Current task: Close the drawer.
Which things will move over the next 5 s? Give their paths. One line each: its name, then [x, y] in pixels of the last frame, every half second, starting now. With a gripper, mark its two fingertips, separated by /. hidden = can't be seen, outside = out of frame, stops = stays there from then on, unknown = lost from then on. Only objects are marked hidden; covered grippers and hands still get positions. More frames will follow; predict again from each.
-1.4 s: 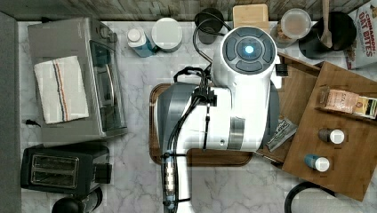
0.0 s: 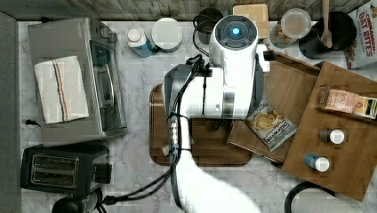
wooden drawer with black handle: [275, 107] [275, 107] [275, 107] [275, 107] [275, 107] [275, 107] [275, 107] [275, 107] [283, 110] [301, 117] [320, 125]
gripper: [229, 86]/[225, 83] [223, 81]/[219, 78] [224, 74]/[219, 72] [222, 69]/[218, 67] [220, 70]/[216, 67] [215, 80]/[211, 77] [216, 85]/[212, 83] [225, 84]/[221, 83] [246, 77]/[241, 77] [264, 85]/[260, 84] [284, 90]/[279, 89]

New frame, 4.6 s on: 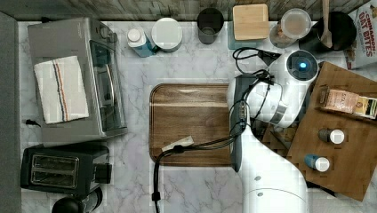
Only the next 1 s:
wooden drawer with black handle: [304, 118] [325, 126] [329, 128]
gripper: [268, 85]/[264, 85] [288, 91]/[283, 90] [296, 94]/[291, 93]

